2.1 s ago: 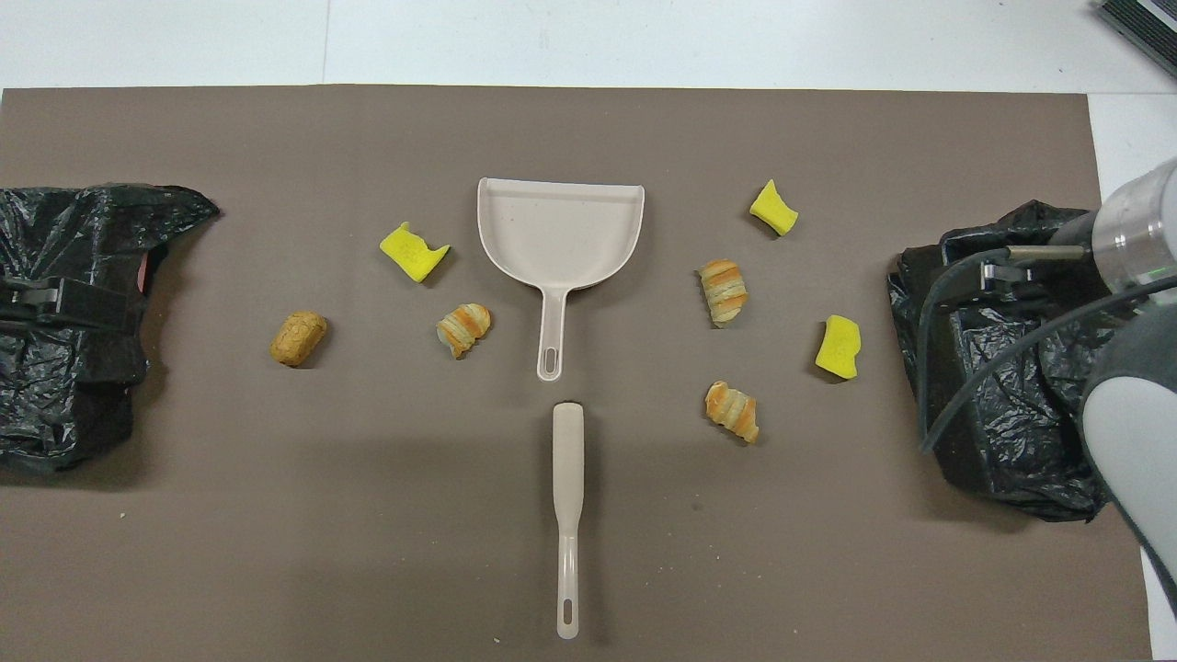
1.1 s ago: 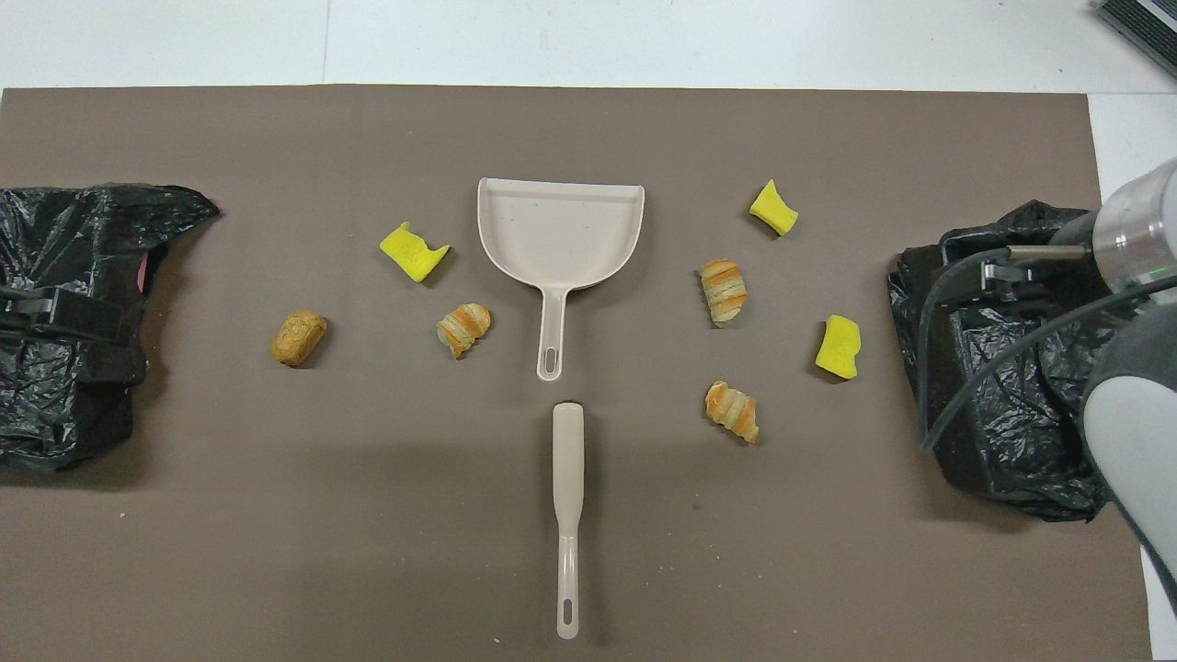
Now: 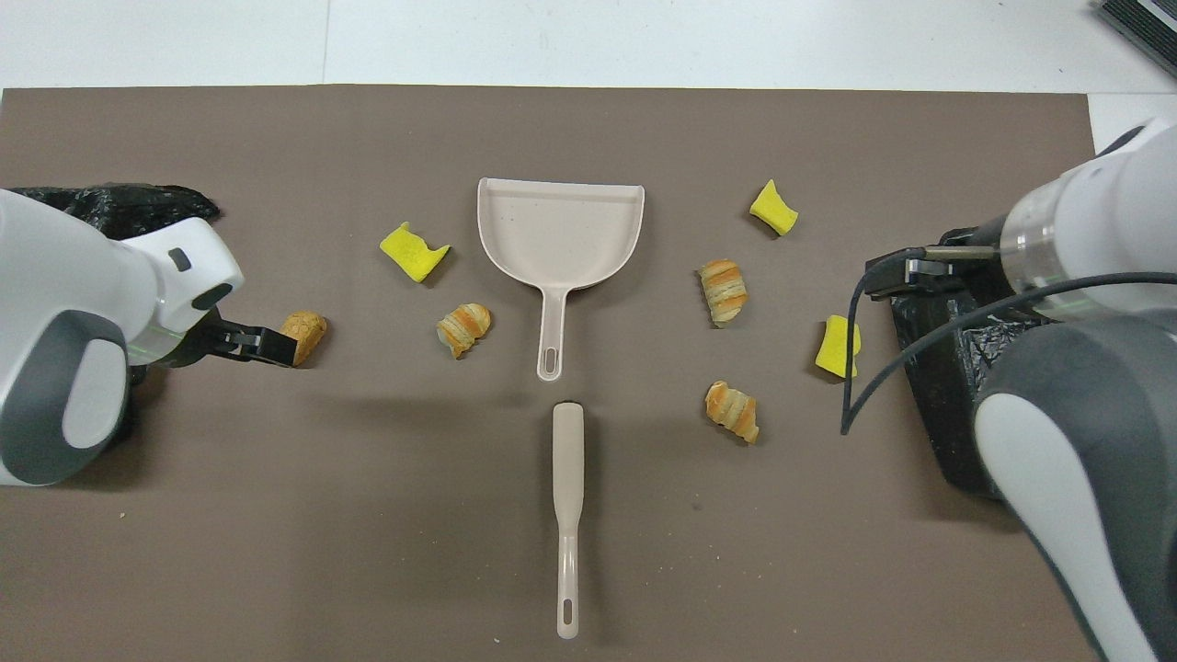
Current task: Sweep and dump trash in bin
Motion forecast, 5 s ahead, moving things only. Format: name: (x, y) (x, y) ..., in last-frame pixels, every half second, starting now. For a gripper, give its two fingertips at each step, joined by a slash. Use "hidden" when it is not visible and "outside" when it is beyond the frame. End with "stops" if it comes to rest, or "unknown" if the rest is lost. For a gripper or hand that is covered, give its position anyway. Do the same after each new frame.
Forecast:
beige dustpan: (559, 250) (559, 250) (559, 250) (559, 250) (556, 250) (548, 248) (593, 166) (621, 212) (615, 273) (577, 302) (564, 312)
beige hand brush: (568, 519) (568, 519) (568, 519) (568, 519) (568, 519) (568, 519) (509, 467) (415, 404) (294, 363) (225, 361) (280, 368)
brown bread nugget: (300, 338) (300, 338) (300, 338) (300, 338) (300, 338) (300, 338) (300, 338) (300, 338) (300, 338) (300, 338) (336, 335)
robot's left gripper: (347, 385)/(275, 372) (424, 452)/(355, 438) (495, 518)/(426, 502) (583, 562)/(515, 550) (594, 570)/(534, 561) (566, 555)/(547, 552) (517, 506)/(497, 507) (436, 436)/(416, 441) (313, 398)/(293, 405) (213, 401)/(191, 406) (267, 408)/(247, 408)
robot's right gripper: (883, 280)/(794, 273) (743, 293)/(662, 284) (643, 320)/(568, 314) (578, 318)/(520, 316) (559, 322)/(521, 322) (568, 302)/(545, 303) (647, 243)/(623, 253) (720, 251)/(708, 274) (721, 271)/(718, 294) (668, 291)/(667, 314) (658, 302)/(657, 324)

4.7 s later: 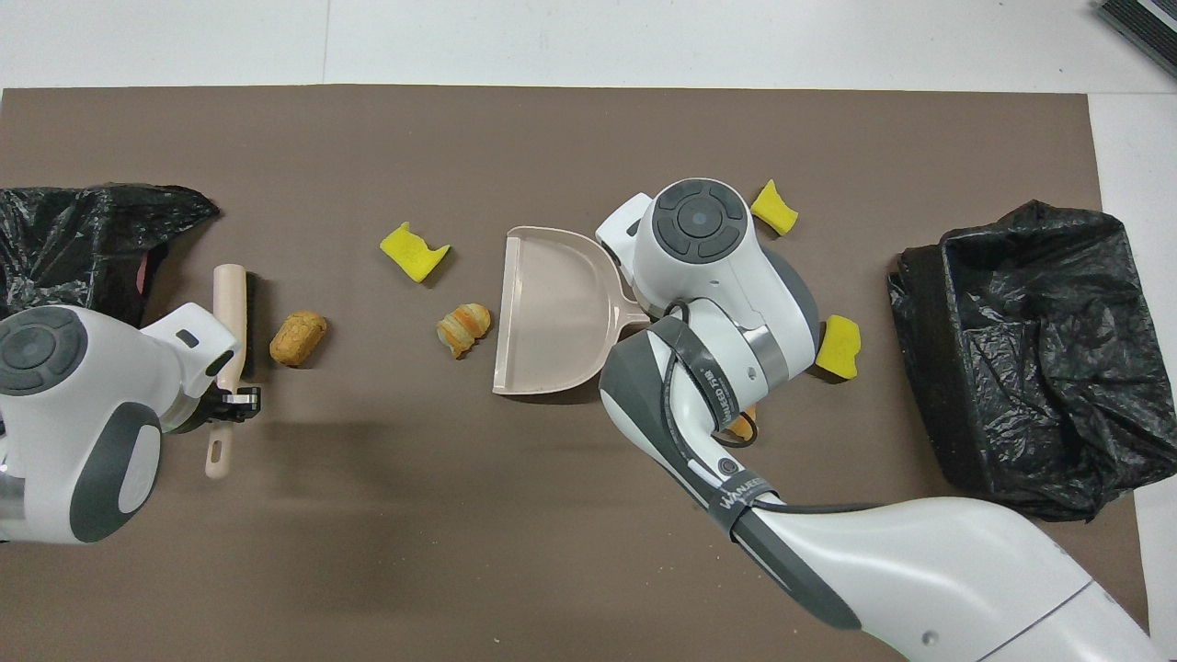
beige dustpan: (566, 311) (563, 313) (563, 313) (563, 313) (563, 313) (563, 313) (561, 314) (605, 288) (710, 259) (925, 266) (1076, 310)
beige hand brush: (226, 370) (320, 366) (373, 369) (487, 362) (417, 317) (369, 306) (455, 337) (454, 335) (446, 352) (475, 430) (509, 486)
brown bread nugget: (300, 338) (362, 333) (417, 331) (546, 333) (546, 333) (546, 333) (546, 336) (586, 311) (687, 285) (901, 298) (1061, 342)
striped croissant piece: (463, 329) (463, 329) (481, 328) (587, 320) (587, 320) (587, 320) (587, 323) (626, 298) (728, 272) (939, 281) (1094, 313)
notched yellow sponge piece: (414, 252) (414, 252) (417, 254) (434, 263) (434, 263) (434, 263) (521, 269) (592, 247) (706, 221) (918, 224) (1064, 263)
robot's left gripper: (229, 410)/(208, 412) (320, 408)/(301, 409) (446, 423)/(428, 425) (507, 407)/(489, 407) (420, 357)/(399, 360) (371, 351)/(352, 351) (456, 385)/(438, 380) (476, 393)/(457, 389) (444, 384)/(423, 385) (490, 486)/(470, 487) (528, 538)/(508, 540)
robot's right gripper: (660, 300)/(659, 323) (656, 302)/(656, 325) (656, 302)/(656, 325) (656, 302)/(656, 325) (656, 302)/(656, 325) (653, 301)/(652, 328) (653, 305)/(652, 327) (665, 298)/(664, 320) (791, 246)/(791, 270) (1042, 238)/(1043, 264) outside

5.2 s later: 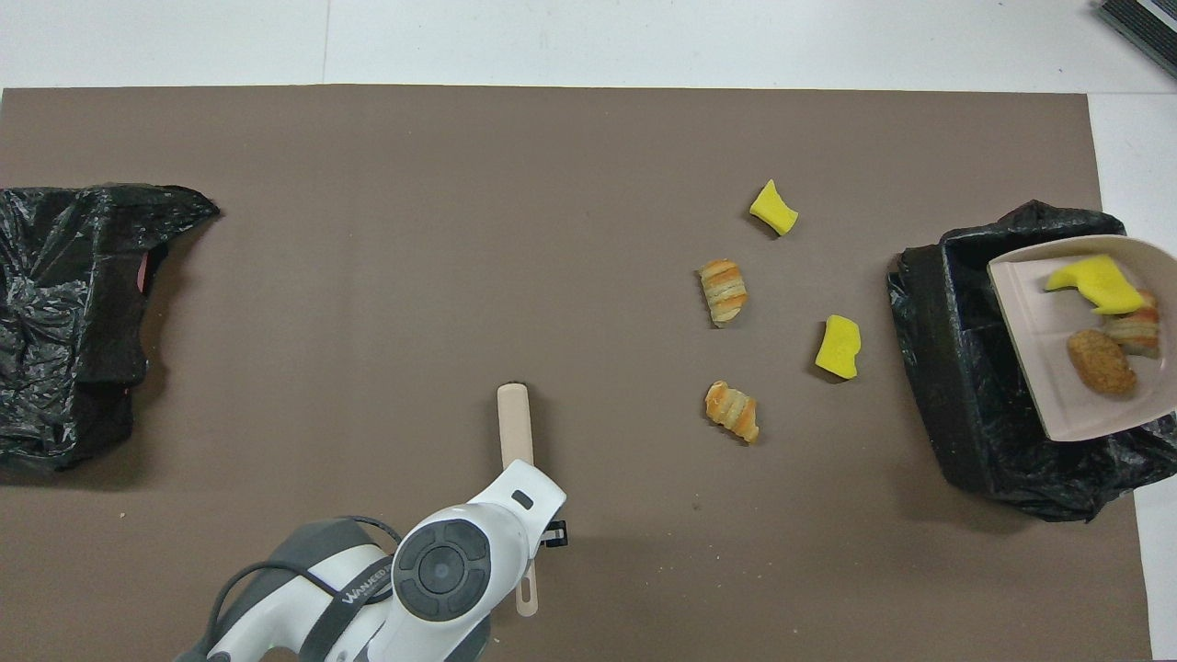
beige dustpan: (1111, 333) (1120, 360) (1126, 381) (1143, 388) (1163, 368) (1080, 310) (897, 212) (724, 135) (597, 146) (555, 181) (542, 197)
brown bread nugget: (1102, 362) (1101, 384) (1062, 416) (1013, 441) stops
striped croissant piece: (1133, 327) (1131, 343) (1091, 366) (1043, 386) (1042, 383) stops
notched yellow sponge piece: (1096, 283) (1081, 314) (1039, 345) (1005, 354) (1007, 344) (1006, 340) (1006, 340) hidden (1006, 340) stops
robot's left gripper: (533, 527)/(492, 533) (478, 430)/(408, 442) (373, 351)/(301, 358) (256, 308)/(179, 304) (184, 282)/(92, 279) (168, 304)/(71, 299) stops
robot's right gripper: outside outside outside outside outside outside (1023, 267)/(1003, 294) (769, 224)/(742, 236) (615, 240)/(589, 243) (559, 272)/(536, 273) (531, 287)/(508, 288)

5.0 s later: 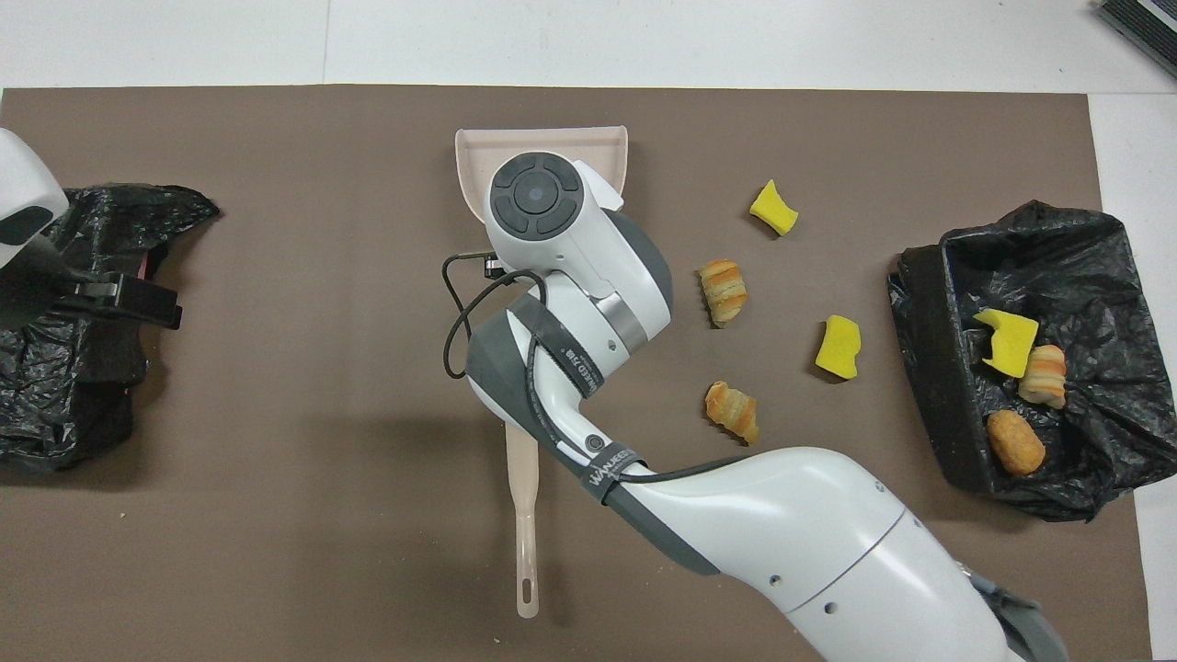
beige dustpan: (542, 197) (520, 221) (520, 221) (520, 221) (520, 221) (520, 221) (520, 221) (520, 221) (524, 221) (504, 211) (485, 233)
beige hand brush: (524, 498) (524, 498) (524, 498) hidden hidden (523, 498) (532, 499) (554, 500) (716, 450) (889, 396) (894, 397)
robot's left gripper: (165, 313)/(68, 307) (165, 313)/(68, 307) (165, 313)/(68, 307) (190, 292)/(93, 285) (302, 250)/(210, 241) (448, 254)/(371, 247) (523, 270)/(452, 264) (545, 291)/(478, 285) (525, 299)/(502, 297) (493, 294)/(470, 289) (421, 310)/(401, 295)
robot's right gripper: (531, 287)/(508, 288) (534, 282)/(503, 282) (534, 305)/(488, 305) (557, 418)/(498, 422) (557, 504)/(500, 511) (545, 553)/(491, 559) (532, 557)/(512, 559) (589, 556)/(568, 556) (762, 504)/(739, 501) (906, 453)/(883, 450) (907, 457)/(885, 455)

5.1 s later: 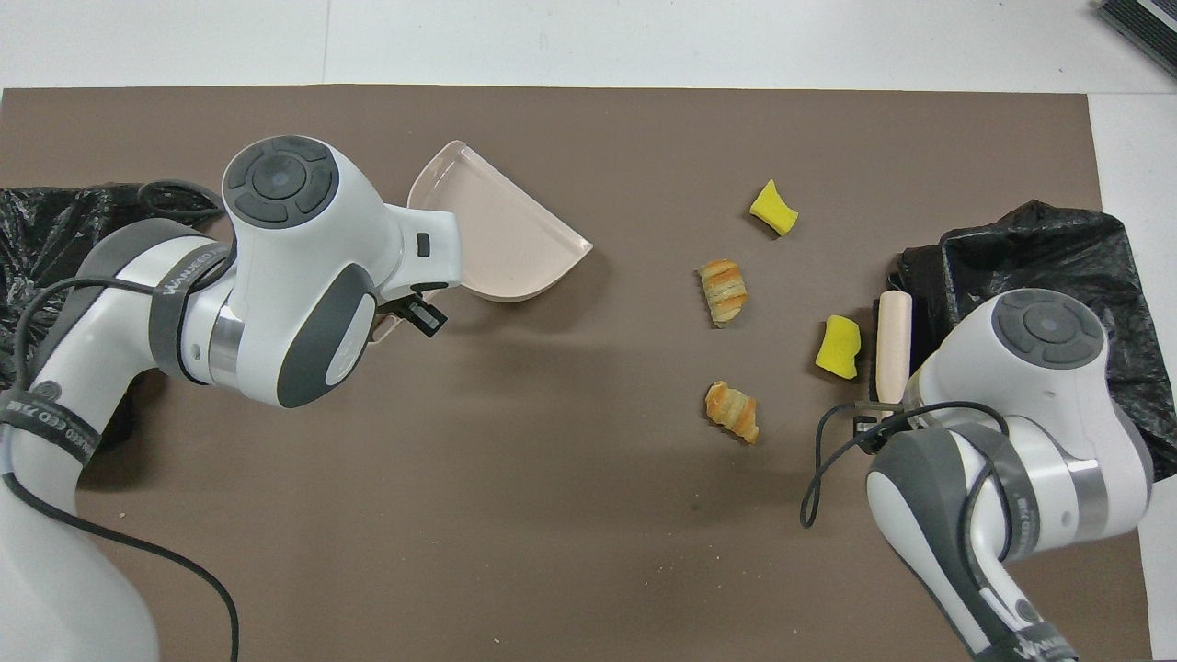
beige dustpan: (482, 237) (503, 279) (531, 343) (565, 390) (563, 392) (564, 397) (561, 405) (553, 391) (552, 390) (552, 390) (554, 402)
beige hand brush: (890, 399) (869, 396) (798, 399) (678, 398) (684, 371) (764, 309) (857, 213) (814, 226) (742, 267) (686, 311) (700, 339)
small yellow sponge wedge: (772, 208) (772, 208) (772, 208) (772, 208) (772, 208) (772, 208) (772, 208) (756, 216) (698, 251) (613, 318) (577, 368)
yellow sponge block: (839, 346) (827, 346) (758, 352) (604, 376) (576, 383) (573, 388) (572, 395) (563, 381) (561, 381) (557, 384) (554, 400)
striped croissant piece: (723, 291) (723, 291) (723, 291) (690, 281) (690, 281) (690, 281) (690, 281) (690, 281) (674, 303) (642, 352) (631, 383)
striped croissant piece: (732, 410) (732, 410) (732, 410) (677, 438) (679, 438) (679, 438) (679, 438) (684, 427) stops
robot's left gripper: (413, 312)/(395, 296) (411, 345)/(401, 323) (446, 415)/(440, 392) (466, 428)/(461, 404) (463, 428)/(458, 404) (461, 445)/(457, 421) (462, 452)/(454, 429) stops
robot's right gripper: (903, 458)/(881, 455) (871, 451)/(850, 450) (772, 458)/(752, 461) (676, 468)/(657, 475) (715, 433)/(695, 439) (852, 353)/(832, 362) (899, 257)/(880, 266) (859, 263)/(842, 272) (748, 331)/(732, 340) (673, 383)/(657, 390) (734, 383)/(716, 387)

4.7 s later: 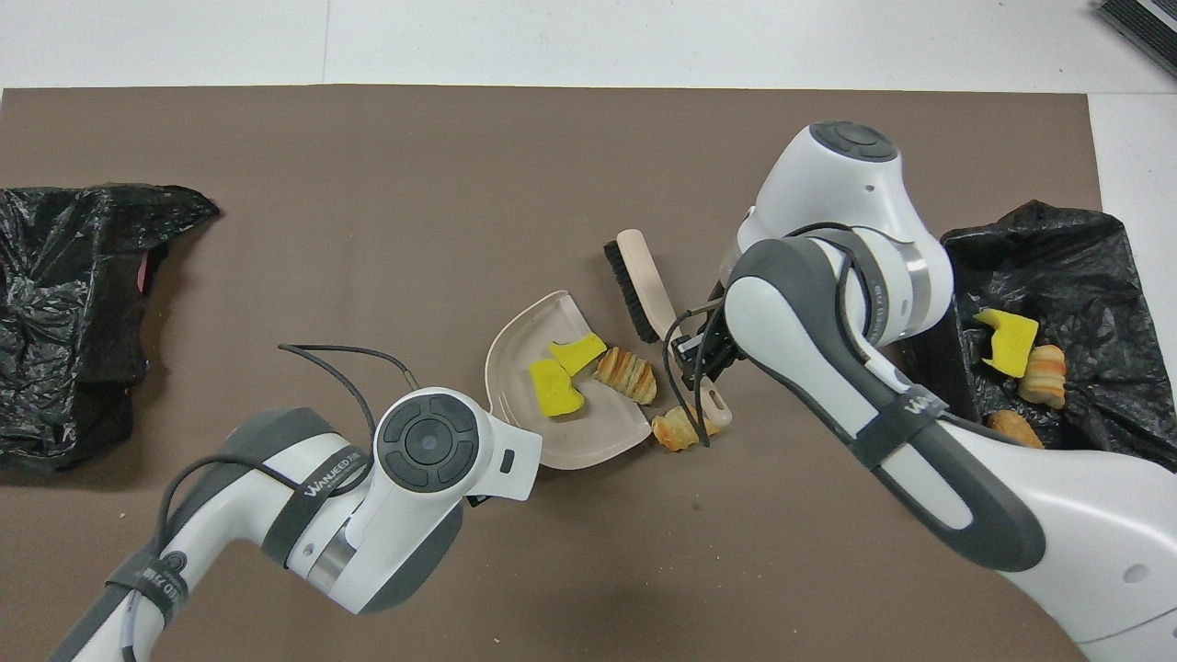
beige dustpan: (552, 390) (555, 412) (561, 419) (561, 419) (561, 419) (550, 390) (510, 346) (433, 306) (295, 284) (137, 306) (11, 331)
beige hand brush: (671, 329) (721, 346) (765, 423) (714, 445) (668, 453) (653, 437) (647, 437) (616, 491) (581, 577) (573, 607) (574, 609)
small yellow sponge wedge: (576, 353) (577, 379) (581, 386) (568, 380) (550, 376) (526, 354) (484, 314) (410, 272) (281, 246) (130, 261) (0, 281)
yellow sponge block: (554, 386) (554, 410) (557, 419) (553, 422) (552, 424) (540, 404) (498, 365) (420, 325) (286, 304) (130, 322) (0, 351)
striped croissant piece: (627, 375) (635, 388) (640, 395) (621, 385) (598, 371) (573, 342) (532, 303) (460, 262) (336, 237) (191, 258) (57, 283)
striped croissant piece: (684, 427) (684, 428) (682, 428) (653, 425) (614, 415) (581, 384) (541, 345) (467, 307) (339, 287) (186, 311) (51, 336)
robot's left gripper: (460, 456)/(448, 435) (452, 454)/(446, 431) (454, 456)/(450, 432) (454, 456)/(450, 433) (454, 456)/(450, 433) (447, 431)/(441, 409) (416, 391)/(410, 368) (319, 338)/(316, 314) (163, 311)/(160, 284) outside outside
robot's right gripper: (705, 377)/(688, 382) (743, 403)/(723, 403) (761, 478)/(740, 475) (750, 515)/(730, 515) (669, 510)/(651, 513) (668, 488)/(649, 491) (674, 492)/(654, 495) (638, 544)/(617, 546) (591, 646)/(569, 647) outside outside

